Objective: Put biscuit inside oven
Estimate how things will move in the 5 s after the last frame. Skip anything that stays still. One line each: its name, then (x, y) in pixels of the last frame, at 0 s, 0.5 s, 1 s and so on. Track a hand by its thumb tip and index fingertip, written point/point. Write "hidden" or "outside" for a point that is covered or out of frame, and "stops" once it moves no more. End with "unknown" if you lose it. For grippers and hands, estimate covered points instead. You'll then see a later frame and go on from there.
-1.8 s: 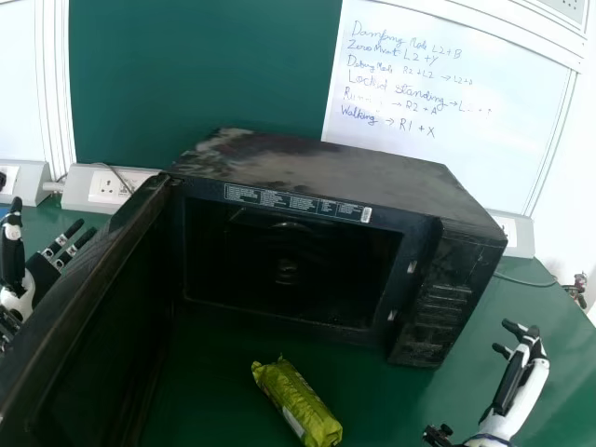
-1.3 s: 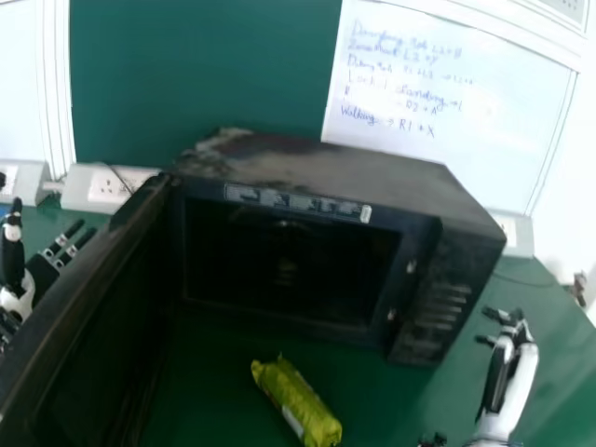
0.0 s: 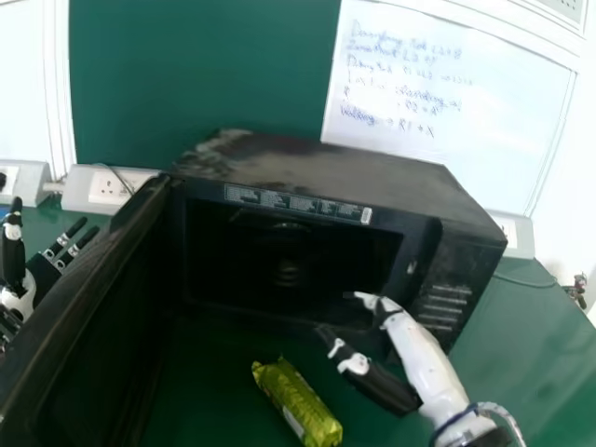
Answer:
right robot hand: (319, 328)/(344, 295) (280, 359)/(311, 327) (276, 391)/(312, 355) (271, 424)/(313, 383) (275, 419)/(317, 387) (278, 416)/(318, 390) (278, 419)/(314, 388) (274, 429)/(311, 393) (271, 433)/(308, 397) (272, 429)/(307, 395) (274, 421)/(306, 392)

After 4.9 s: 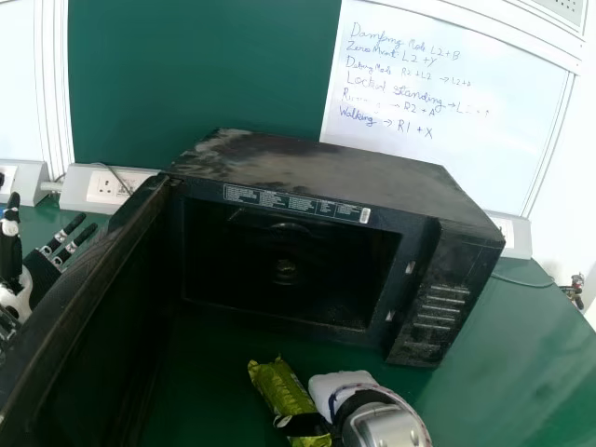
green biscuit packet: (290, 404) (289, 403) (288, 400) (288, 391) (288, 382) (284, 348) (280, 325) (275, 309) (267, 288) (265, 273) (267, 262)
right robot hand: (274, 423)/(306, 393) (273, 416)/(303, 390) (272, 408)/(301, 386) (272, 401)/(303, 379) (273, 393)/(305, 372) (269, 358)/(302, 336) (264, 334)/(295, 314) (260, 317)/(290, 297) (252, 294)/(282, 274) (251, 278)/(280, 260) (253, 266)/(282, 250)

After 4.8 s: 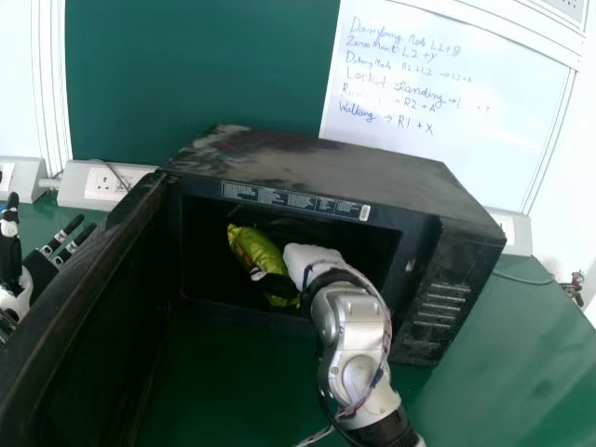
green biscuit packet: (264, 265) (270, 257) (276, 249) (281, 240) (282, 238) (283, 236) (282, 243) (275, 279) stops
right robot hand: (251, 270)/(280, 253) (256, 259)/(285, 245) (261, 248)/(290, 237) (265, 237)/(295, 228) (265, 238)/(294, 227) (264, 239)/(293, 227) (260, 241)/(289, 226) (245, 248)/(278, 227) (232, 246)/(271, 226) (230, 256)/(268, 236) (244, 271)/(279, 255)

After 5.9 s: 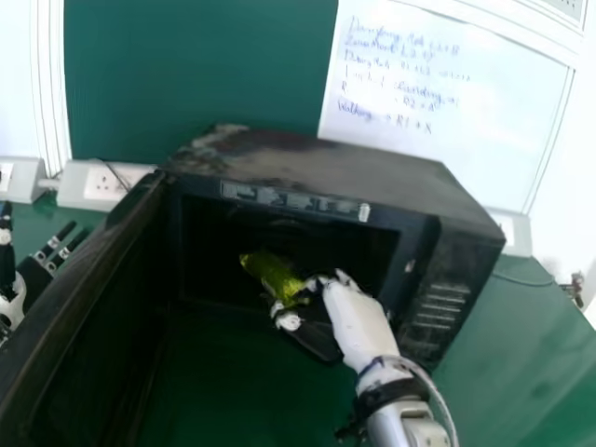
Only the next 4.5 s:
black microwave oven door: (91, 341) (91, 341) (91, 341) (91, 341) (105, 343) (188, 338) (265, 317) (287, 298) (293, 286) (299, 273)
left robot hand: (8, 203)/(74, 223) (10, 203)/(76, 224) (14, 202)/(80, 224) (27, 198)/(93, 224) (44, 193)/(112, 223) (64, 191)/(135, 222) (81, 191)/(153, 224) (96, 193)/(165, 226) (112, 194)/(177, 228) (128, 195)/(189, 230)
right robot hand: (268, 298)/(298, 289) (341, 288)/(357, 284) (405, 285)/(397, 281) (446, 289)/(427, 278) (465, 292)/(450, 277) (465, 294)/(448, 277) (481, 294)/(459, 283) (499, 296)/(476, 287) (507, 299)/(486, 290) (514, 303)/(495, 293)

